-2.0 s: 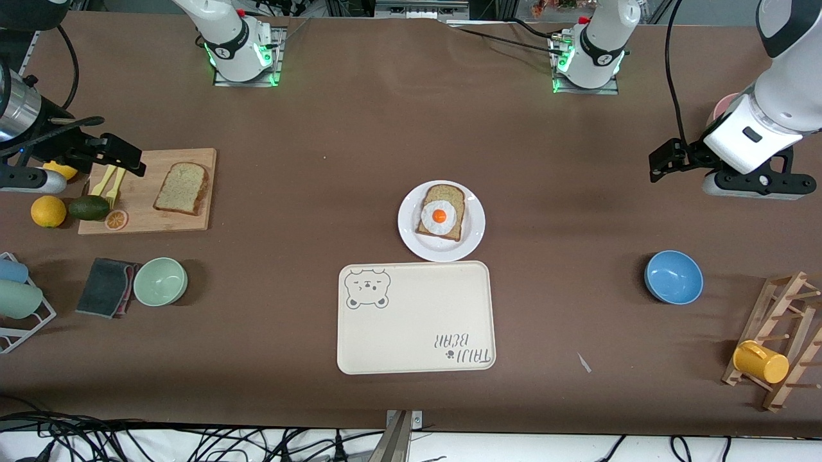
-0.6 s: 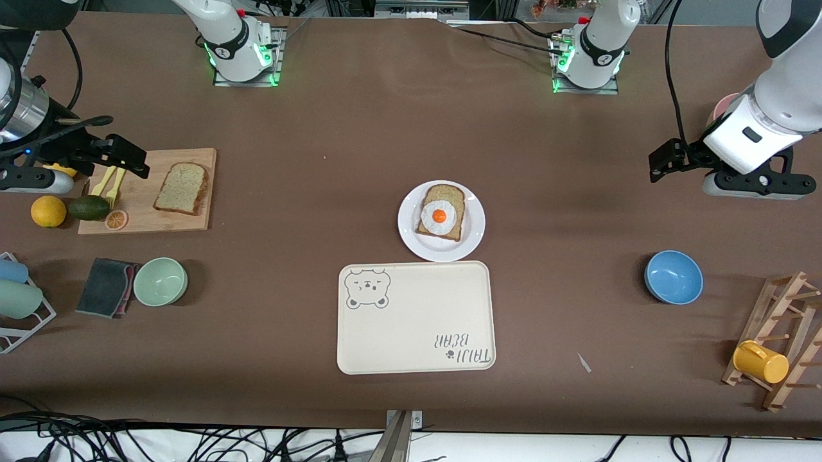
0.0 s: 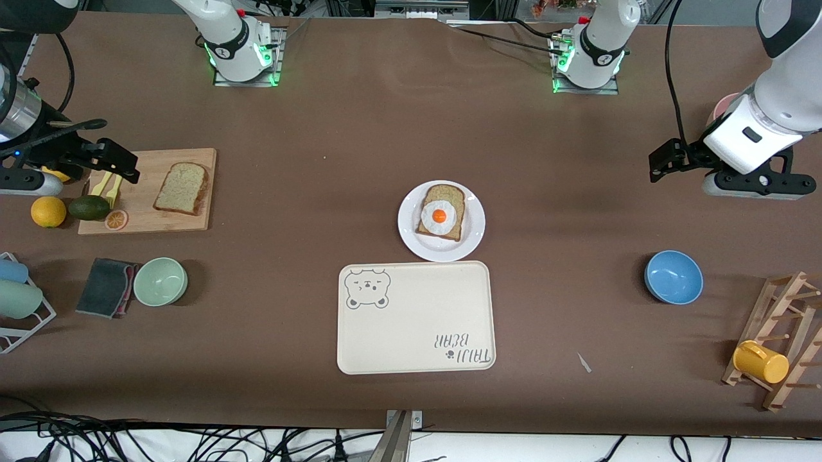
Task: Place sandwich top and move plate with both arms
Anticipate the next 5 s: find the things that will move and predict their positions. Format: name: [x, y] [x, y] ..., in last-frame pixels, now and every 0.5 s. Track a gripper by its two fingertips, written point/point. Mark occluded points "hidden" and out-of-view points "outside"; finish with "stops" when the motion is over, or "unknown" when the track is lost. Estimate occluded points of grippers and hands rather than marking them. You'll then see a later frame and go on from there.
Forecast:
robot's right gripper: [82, 176]/[135, 179] [79, 177]/[134, 180] [118, 200]/[166, 203] [164, 203]/[204, 208] [180, 198]/[216, 204] [176, 194]/[211, 201] [184, 196]/[212, 203] [190, 195]/[212, 200] [187, 191]/[207, 195] stops

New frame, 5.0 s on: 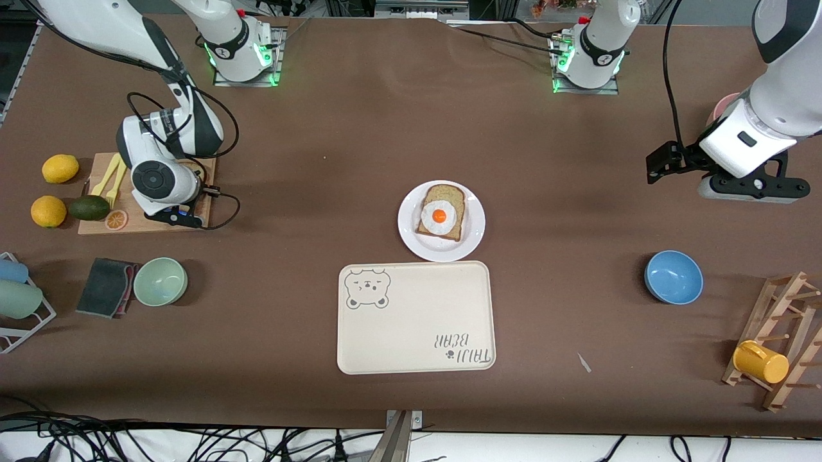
plain bread slice: [182, 187] [182, 187] hidden hidden [382, 173] [418, 205] [427, 221] [432, 221] [437, 221] stops
robot's left gripper: [651, 179]/[701, 182] [651, 179]/[701, 182] [651, 179]/[701, 182] [650, 179]/[700, 182] [650, 179]/[700, 182] [650, 179]/[700, 182] [650, 179]/[700, 182] [650, 179]/[700, 182] [650, 179]/[700, 182] [642, 182]/[691, 187] [591, 186]/[631, 194]
robot's right gripper: [190, 187]/[204, 190] [195, 183]/[198, 184] [206, 181]/[208, 181] [290, 171]/[292, 171] [395, 152]/[396, 152] [435, 186]/[437, 186] [439, 201]/[440, 201] [446, 204]/[448, 204] [447, 204]/[459, 206] [407, 228]/[443, 239] [330, 225]/[369, 243]

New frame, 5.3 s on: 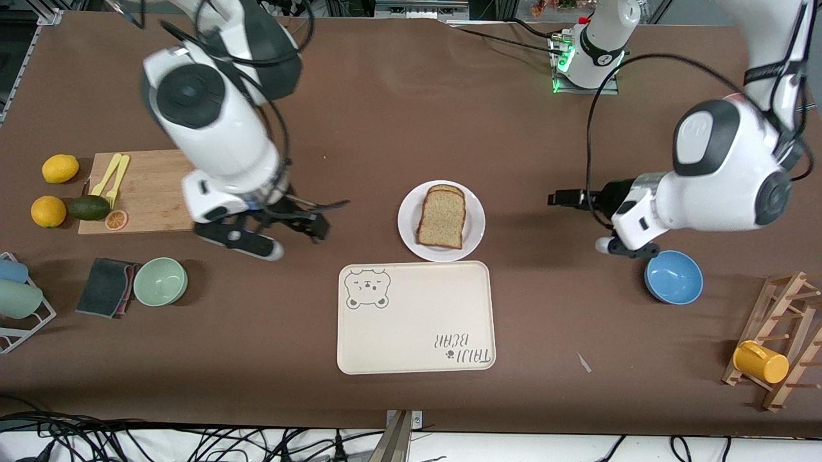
plain bread slice: [441, 219] [441, 219] [441, 219] [441, 219] [441, 219] [441, 219] [441, 219] [441, 219] [444, 222] [441, 237] [444, 266]
white round plate: [442, 221] [442, 221] [442, 221] [442, 221] [442, 221] [442, 221] [442, 221] [442, 221] [444, 224] [441, 238] [442, 267]
bread slice with fried egg: [441, 213] [441, 213] [441, 213] [441, 213] [441, 213] [441, 213] [441, 213] [441, 213] [444, 216] [441, 229] [442, 257]
robot's left gripper: [549, 200]/[580, 205] [515, 217]/[533, 222] [497, 223]/[509, 228] [484, 223]/[495, 227] [477, 222]/[486, 227] [474, 221]/[480, 225] [475, 221]/[478, 224] [476, 223]/[477, 223] [478, 223]/[479, 224] [479, 238]/[479, 238] [485, 258]/[485, 258]
robot's right gripper: [266, 223]/[310, 238] [144, 209]/[195, 220] [71, 178]/[121, 183] [78, 157]/[127, 161] [115, 172]/[162, 174] [64, 170]/[114, 176] [74, 176]/[125, 180] [78, 177]/[129, 181] [79, 175]/[129, 180] [90, 173]/[138, 178] [102, 174]/[151, 176]

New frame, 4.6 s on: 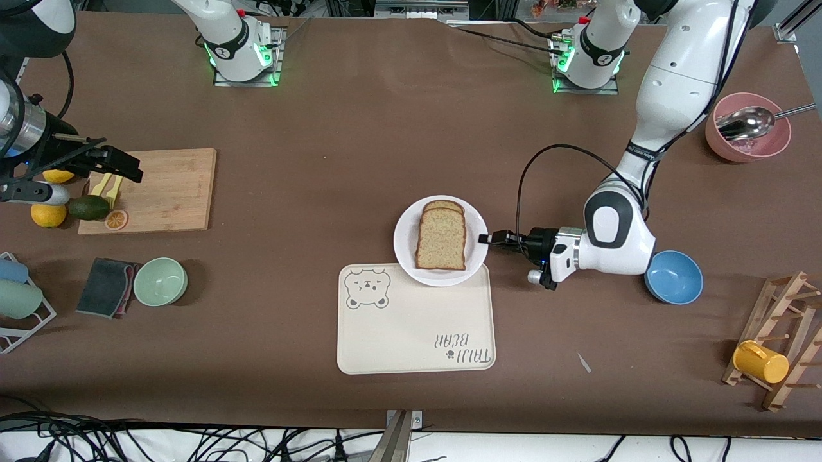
plain bread slice: [441, 240] [444, 270] [434, 304] [427, 313] stops
white round plate: [441, 240] [442, 271] [433, 304] [424, 313] stops
bread slice with fried egg: [441, 231] [442, 261] [432, 294] [424, 303] stops
robot's left gripper: [479, 239]/[480, 239] [483, 263]/[484, 263] [472, 303]/[473, 303] [461, 303]/[462, 303] [461, 305]/[467, 306] [465, 306]/[473, 308] [487, 307]/[498, 312] [530, 304]/[562, 322] [578, 282]/[621, 296] [634, 220]/[685, 227] [676, 190]/[727, 192]

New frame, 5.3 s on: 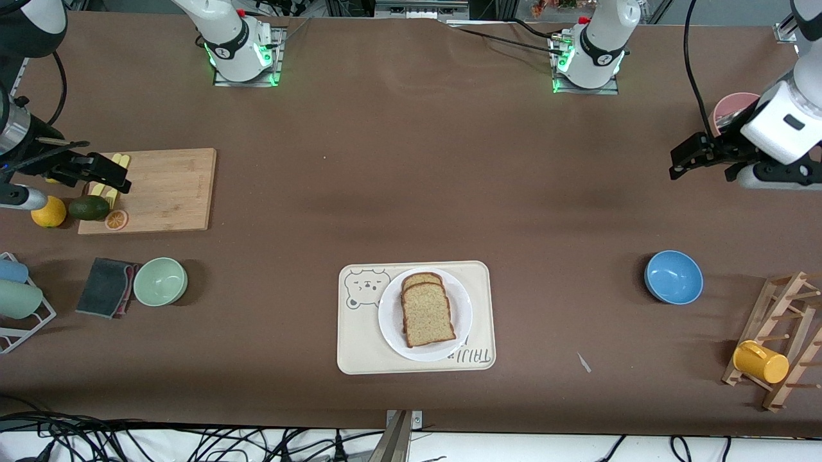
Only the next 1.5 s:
robot's left gripper: [673, 175]/[723, 177] [677, 154]/[728, 157] [677, 156]/[728, 158] unknown

